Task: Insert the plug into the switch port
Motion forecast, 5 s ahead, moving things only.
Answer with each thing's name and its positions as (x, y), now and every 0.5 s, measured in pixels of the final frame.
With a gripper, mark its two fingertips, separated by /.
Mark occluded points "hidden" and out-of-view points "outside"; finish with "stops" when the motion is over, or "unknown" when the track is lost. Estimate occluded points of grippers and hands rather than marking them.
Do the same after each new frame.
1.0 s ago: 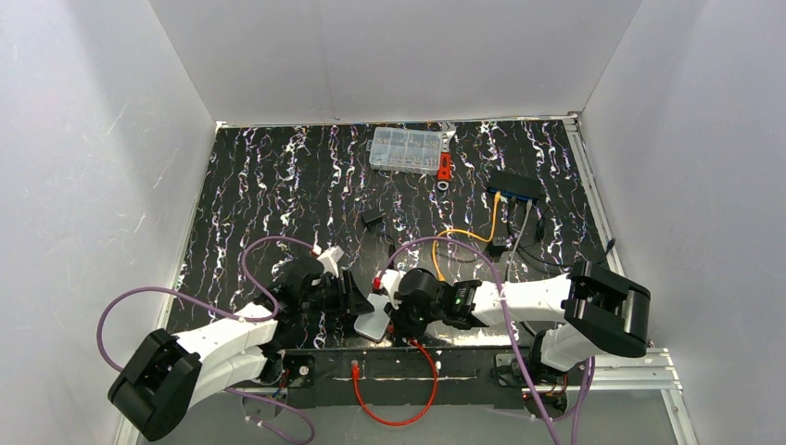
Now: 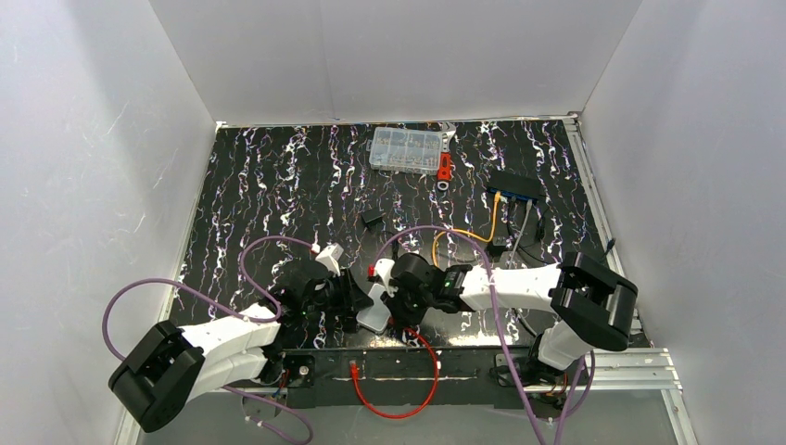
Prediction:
small white network switch: (377, 310) (375, 308) (375, 299) (382, 277) (393, 249) (396, 234) (394, 226) stops
red ethernet cable: (395, 375) (395, 370) (393, 362) (393, 344) (400, 322) (397, 303) (389, 285) (383, 274) stops
left gripper: (371, 301)/(356, 321) (372, 299)/(357, 318) (373, 288)/(363, 311) (365, 270)/(365, 303) (353, 263)/(358, 297) (349, 260)/(355, 293) (350, 259)/(356, 293) (350, 251)/(355, 286) (350, 235)/(351, 269) (345, 231)/(346, 267) (343, 232)/(344, 269)
right gripper: (391, 326)/(398, 318) (390, 322)/(398, 315) (388, 312)/(395, 305) (392, 292)/(399, 285) (402, 266)/(410, 260) (406, 251)/(413, 245) (404, 244)/(411, 238) (419, 239)/(421, 228) (458, 237)/(450, 215) (482, 265)/(472, 240) (493, 275)/(483, 250)

